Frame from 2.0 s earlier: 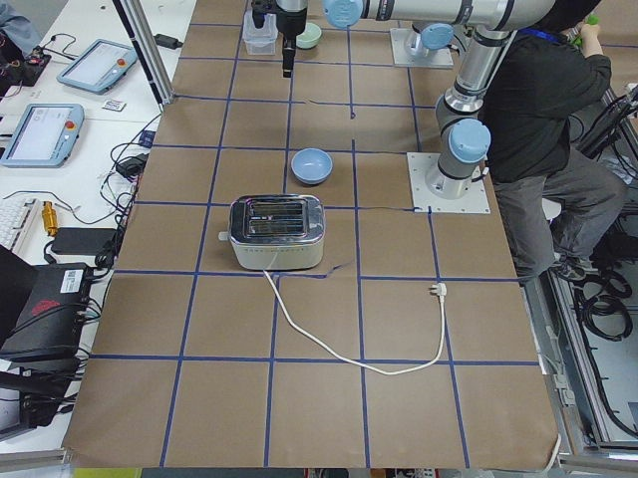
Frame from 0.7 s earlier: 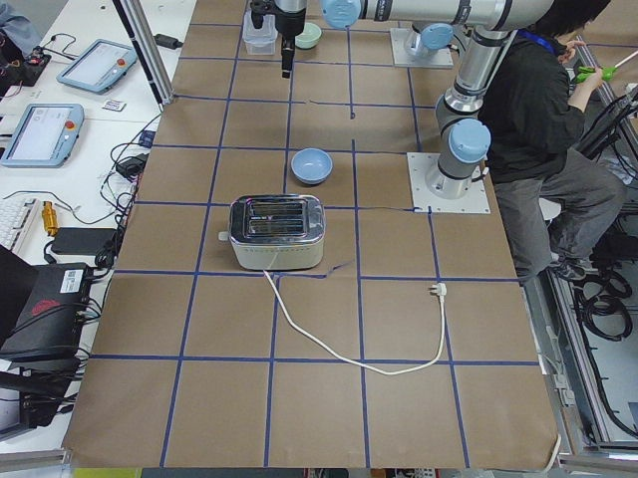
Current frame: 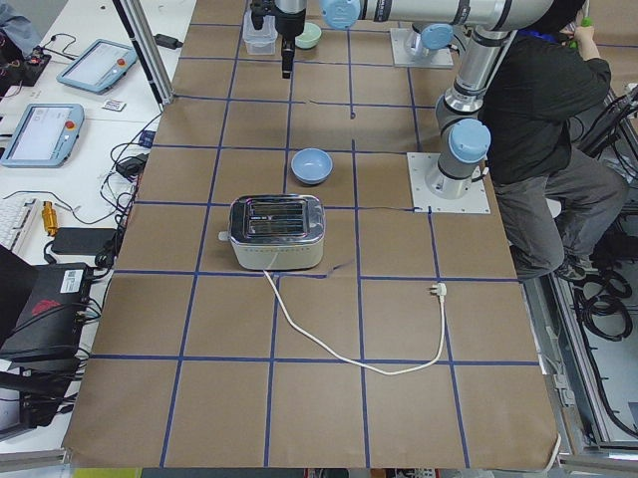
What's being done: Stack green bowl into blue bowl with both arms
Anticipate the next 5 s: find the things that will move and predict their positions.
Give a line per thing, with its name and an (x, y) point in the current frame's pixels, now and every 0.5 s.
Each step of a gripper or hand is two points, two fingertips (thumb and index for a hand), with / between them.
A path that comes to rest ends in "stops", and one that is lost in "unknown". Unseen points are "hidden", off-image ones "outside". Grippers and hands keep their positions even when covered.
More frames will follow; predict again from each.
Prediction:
blue bowl: (311, 165) (311, 165) (311, 165) (311, 165) (311, 165) (310, 161) (307, 147) (301, 125) (294, 102) (291, 90) (290, 90)
right gripper: (286, 79)/(286, 75) (288, 83)/(288, 78) (294, 108)/(294, 103) (300, 137)/(302, 132) (306, 165)/(310, 161) (308, 180)/(313, 176) (303, 165)/(307, 163) (298, 142)/(302, 141) (293, 118)/(297, 116) (289, 106)/(291, 103) (284, 105)/(286, 99)
left gripper: outside outside outside outside outside outside (290, 12)/(293, 10) (292, 17)/(296, 15) (295, 24)/(300, 22) (296, 28)/(301, 26) (296, 29)/(300, 28)
hand on the left: (579, 28)/(588, 25) (580, 40)/(589, 36) (589, 59)/(598, 55) (597, 63)/(607, 62) (605, 67)/(615, 69) (606, 74)/(616, 77) (592, 86)/(601, 87) (587, 86)/(596, 88) (583, 84)/(593, 86) (595, 77)/(605, 79) (623, 63)/(631, 67)
hand on the right: outside outside (584, 37)/(595, 32) (584, 47)/(595, 44) (583, 56)/(594, 56) (593, 53)/(603, 53) (624, 22)/(633, 20) outside outside outside outside

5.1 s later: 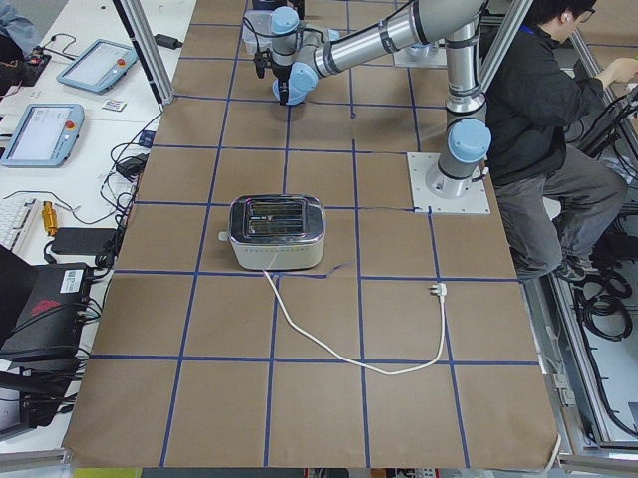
green bowl: hidden hidden hidden hidden (280, 49) (283, 61) (286, 74) (288, 79) (290, 83) stops
right gripper: (283, 105)/(285, 99) (277, 97)/(279, 91) (283, 93)/(285, 87) (290, 88)/(291, 83) stops
left gripper: (296, 30)/(300, 29) (289, 21)/(292, 20) (281, 28)/(284, 27) (273, 34)/(276, 33) (272, 43)/(275, 42) (278, 54)/(281, 53) (284, 64)/(287, 63) (283, 64)/(286, 63) (281, 63)/(284, 60) (289, 42)/(293, 40) outside
hand on the left: (630, 60)/(636, 64) (633, 55)/(636, 58) outside outside outside outside (573, 102)/(581, 99) (570, 151)/(575, 154) (567, 209)/(567, 218) (558, 234)/(552, 246) (559, 237)/(553, 248)
hand on the right: outside outside outside outside outside outside (582, 64)/(591, 67) (583, 116)/(587, 124) (584, 177)/(581, 190) (576, 219)/(568, 230) (576, 230)/(570, 241)

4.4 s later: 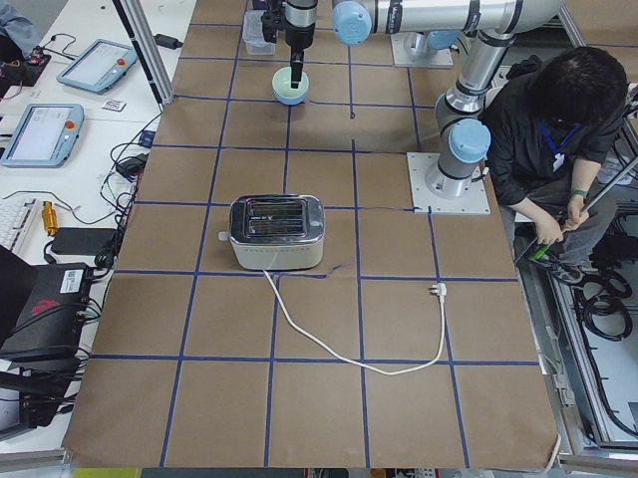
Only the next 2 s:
hand on the left: (558, 233)/(551, 245) (559, 236)/(553, 248) (560, 239)/(554, 250) (553, 241)/(547, 253) (543, 243)/(537, 255)
hand on the right: (576, 216)/(567, 228) (576, 227)/(569, 238) (575, 238)/(571, 248) (570, 246)/(567, 256) (563, 250)/(560, 260)

